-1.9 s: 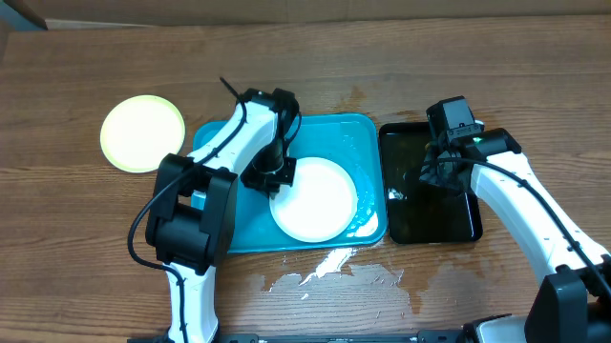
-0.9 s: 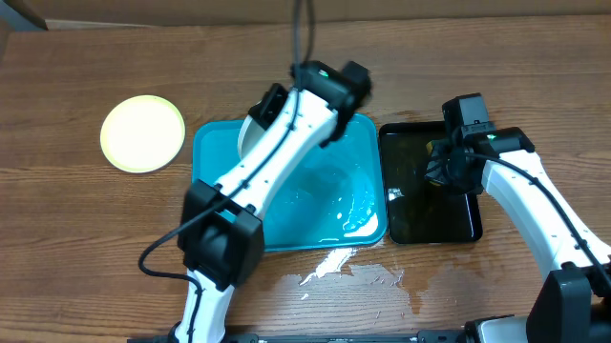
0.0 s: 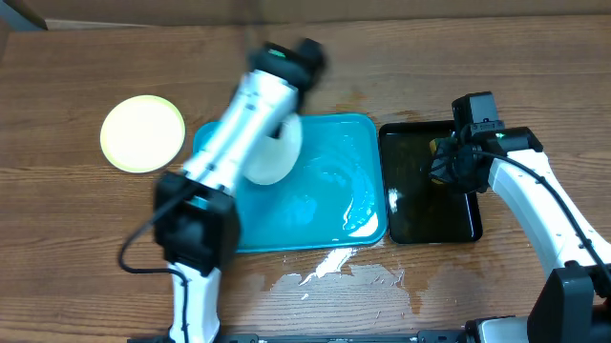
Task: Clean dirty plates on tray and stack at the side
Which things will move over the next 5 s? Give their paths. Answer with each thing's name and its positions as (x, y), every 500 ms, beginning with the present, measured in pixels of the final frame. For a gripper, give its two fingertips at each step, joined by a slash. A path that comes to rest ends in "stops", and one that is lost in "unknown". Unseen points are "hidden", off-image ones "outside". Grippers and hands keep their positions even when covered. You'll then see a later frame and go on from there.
white plate: (268, 145) (177, 135) (131, 130) (144, 132) stops
green and yellow sponge: (441, 160) (441, 160) (440, 162) (436, 171) (432, 179) stops
robot's left gripper: (231, 127)/(231, 127) (123, 144)/(123, 144) (99, 155)/(99, 154) (103, 157)/(117, 144) (135, 142)/(152, 118) (149, 143)/(175, 114) (133, 151)/(164, 123) stops
robot's right gripper: (446, 175)/(446, 175) (446, 174)/(446, 174) (446, 174)/(446, 174) (442, 190)/(442, 190) (420, 181)/(458, 192) (417, 180)/(461, 193) (417, 180)/(461, 193) (417, 180)/(461, 193) (421, 143)/(465, 156) (463, 140)/(521, 136) (465, 178)/(522, 173)

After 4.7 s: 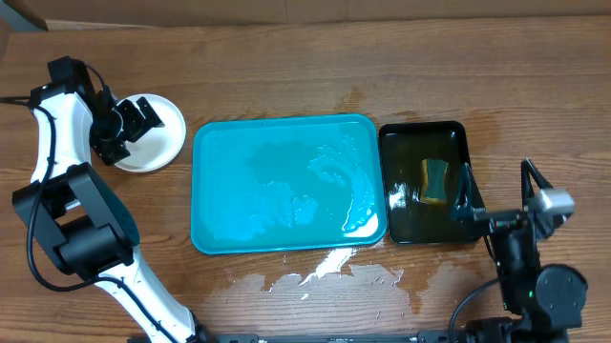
robot's left gripper: (132, 151)/(163, 124) (132, 151)/(163, 124) (132, 151)/(163, 124) (132, 151)/(163, 124) (132, 152)/(163, 124) (139, 142)/(173, 116) (158, 84)/(217, 77) (132, 162)/(200, 162) (146, 200)/(205, 199) (141, 185)/(201, 194) (158, 188)/(208, 188)
robot's right gripper: (463, 166)/(521, 161) (463, 184)/(519, 179) (447, 194)/(495, 191) stops

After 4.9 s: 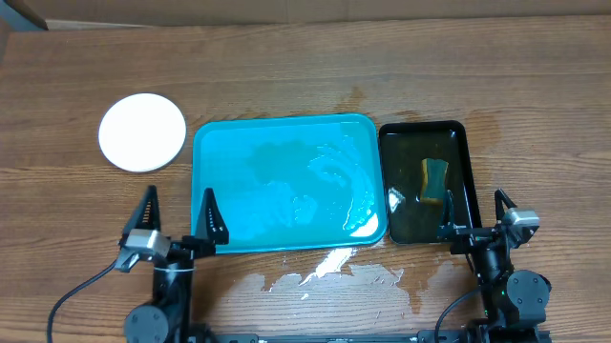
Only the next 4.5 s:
robot's left gripper: (156, 186)/(208, 188) (163, 203)/(208, 194) (164, 204)/(215, 199) stops

